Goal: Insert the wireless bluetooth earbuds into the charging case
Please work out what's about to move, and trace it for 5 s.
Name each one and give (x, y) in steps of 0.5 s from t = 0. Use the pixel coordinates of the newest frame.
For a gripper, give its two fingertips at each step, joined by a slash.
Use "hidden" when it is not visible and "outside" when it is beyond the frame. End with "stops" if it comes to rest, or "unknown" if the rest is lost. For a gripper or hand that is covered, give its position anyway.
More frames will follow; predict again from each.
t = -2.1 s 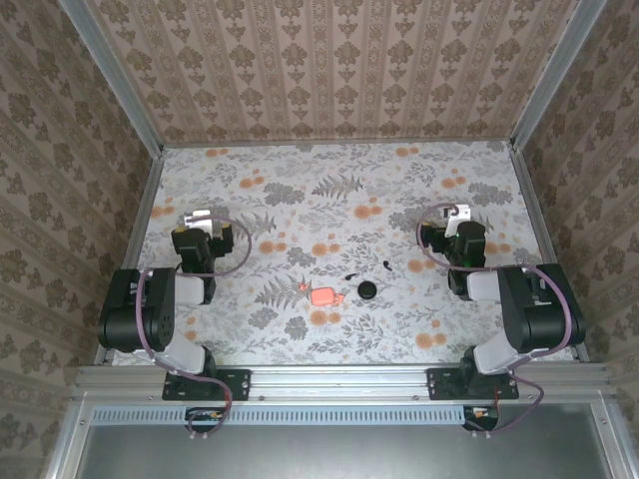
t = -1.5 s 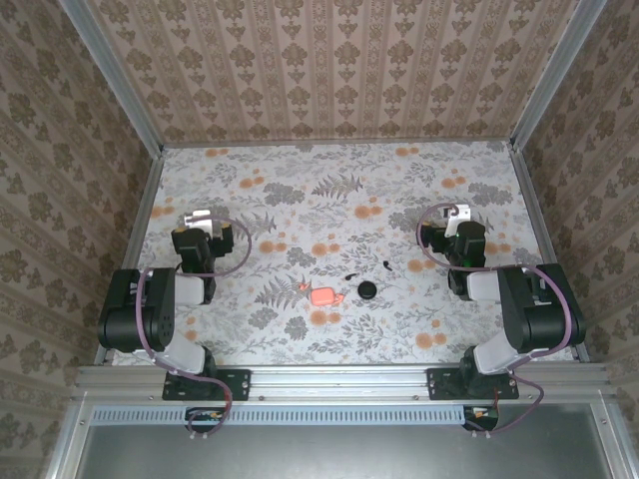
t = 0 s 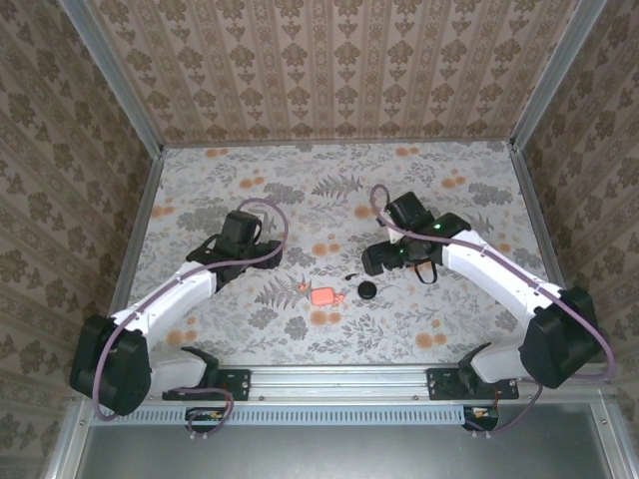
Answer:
black round charging case: (366, 289) (367, 290) (368, 290) (370, 286) (358, 275) (345, 265) (335, 262) (327, 263) (318, 265) stops
robot's left gripper: (245, 243)/(274, 247) (246, 255)/(275, 256) (247, 258)/(276, 259) (249, 260)/(277, 261) (265, 252)/(288, 251) (286, 249)/(303, 247) (297, 248)/(312, 246) (312, 262)/(324, 261) (315, 266)/(321, 266) (317, 266)/(320, 266) (313, 263)/(315, 263)
robot's right gripper: (371, 264)/(405, 254) (361, 289)/(385, 282) (358, 291)/(382, 283) (364, 291)/(380, 285) (361, 277)/(375, 271) (343, 262)/(355, 252) (324, 279)/(333, 265) (315, 276)/(323, 261) (314, 273)/(323, 258) (315, 274)/(324, 259) (321, 270)/(338, 247)

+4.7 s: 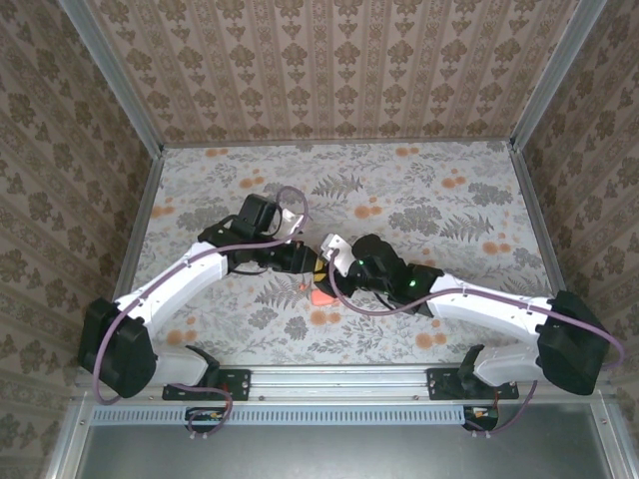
black round charging case: (318, 264) (316, 258) (317, 248) (320, 237) (322, 226) (326, 222) (331, 221) (334, 226) (336, 233) (340, 238) (346, 238)
robot's left gripper: (316, 266)/(320, 266) (311, 258)/(314, 258) (312, 247)/(314, 247) (313, 231)/(315, 231) (316, 225)/(318, 226) (320, 224)/(321, 225) (326, 222)/(327, 223) (328, 221)/(329, 223) (326, 224)/(329, 227) (304, 223)/(313, 228) (280, 225)/(292, 228)
robot's right gripper: (316, 275)/(329, 255) (327, 264)/(346, 242) (347, 239)/(365, 228) (354, 220)/(363, 216) (356, 216)/(359, 214) (346, 217)/(347, 214) (338, 218)/(338, 216) (338, 221)/(338, 219) (340, 230)/(340, 228) (346, 243)/(348, 241) (350, 237)/(353, 235)

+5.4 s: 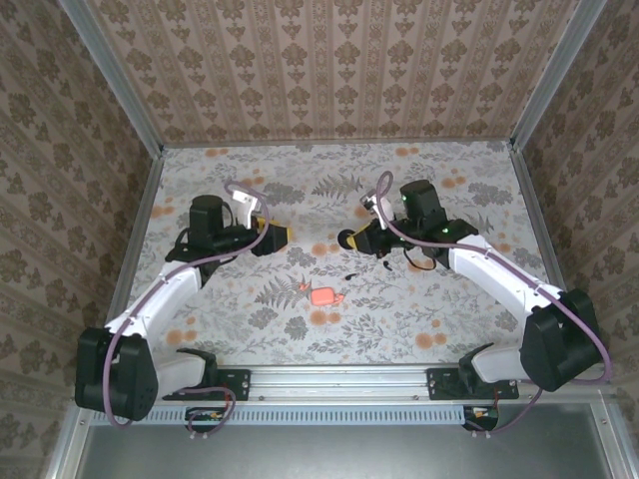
black round charging case: (346, 238) (338, 253) (331, 263) (325, 270) (327, 269) (329, 268) stops
robot's left gripper: (280, 225)/(291, 231) (295, 240)/(303, 257) (315, 264)/(318, 283) (320, 272)/(321, 281) (323, 272)/(324, 278) (328, 270)/(328, 277) (328, 269)/(328, 275) (328, 264)/(330, 280) (328, 268)/(329, 279) stops
robot's right gripper: (350, 240)/(353, 237) (343, 256)/(344, 250) (332, 273)/(332, 267) (326, 274)/(325, 268) (338, 271)/(339, 255) (341, 270)/(341, 253) (337, 269)/(335, 256) (337, 266)/(336, 261) (338, 269)/(338, 265) (337, 275)/(335, 257) (340, 254)/(341, 239)

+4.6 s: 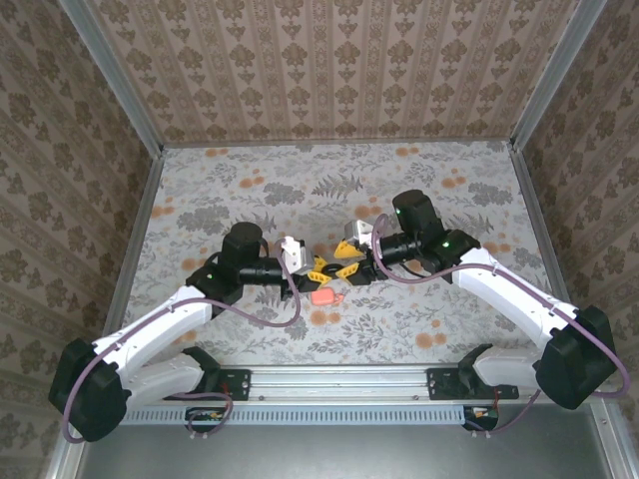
black round charging case: (332, 269) (333, 267) (325, 264) (309, 260) (298, 257) (296, 256) (295, 255) (296, 255) (307, 248) (318, 241) (329, 235)
black earbud: hidden (350, 275) (350, 275) (350, 275) (350, 275) hidden hidden (346, 275) (346, 258) (346, 241) (345, 224)
robot's left gripper: (329, 272)/(330, 277) (329, 272)/(329, 277) (321, 270)/(323, 275) (305, 263)/(308, 268) (294, 264)/(298, 268) (293, 262)/(296, 266) (292, 262)/(295, 266) (293, 262)/(296, 266) (297, 255)/(301, 259) (316, 248)/(319, 251) (327, 241)/(330, 245)
robot's right gripper: (337, 274)/(335, 257) (342, 247)/(344, 233) (351, 235)/(358, 225) (360, 268)/(360, 256) (352, 277)/(348, 267) (350, 282)/(345, 273) (351, 279)/(348, 274) (349, 277)/(348, 274) (346, 255)/(346, 252) (348, 242)/(348, 240) (345, 226)/(345, 223)

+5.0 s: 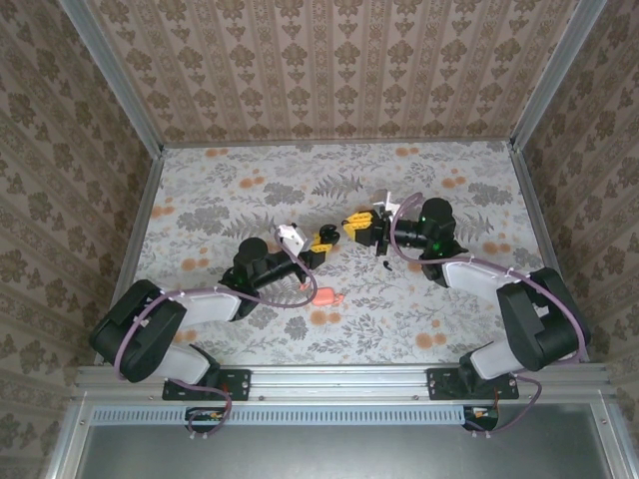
black earbud: (345, 224) (333, 228) (329, 229) stops
robot's right gripper: (345, 226)/(345, 223) (334, 229)/(334, 227) (329, 228)/(329, 225) (328, 229)/(329, 226) (328, 231)/(329, 227) (328, 233)/(329, 228) stops

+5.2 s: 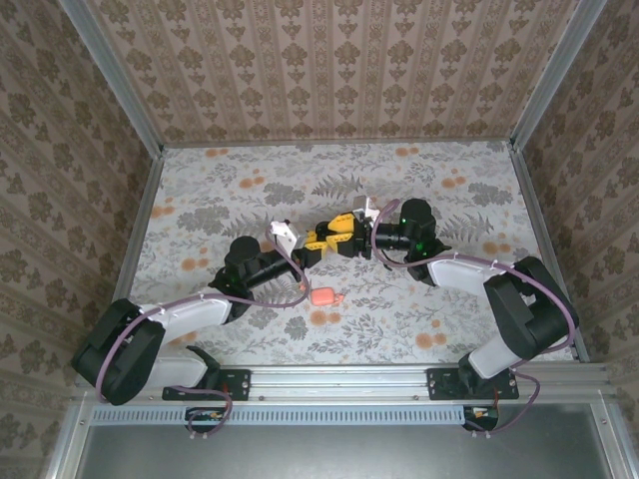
robot's right gripper: (327, 238)/(330, 226) (328, 238)/(332, 222) (336, 230)/(341, 212) (342, 238)/(345, 226) (337, 238)/(339, 229) (334, 236)/(335, 230) (332, 235)/(332, 231) (330, 235)/(330, 231) (328, 234)/(328, 230) stops

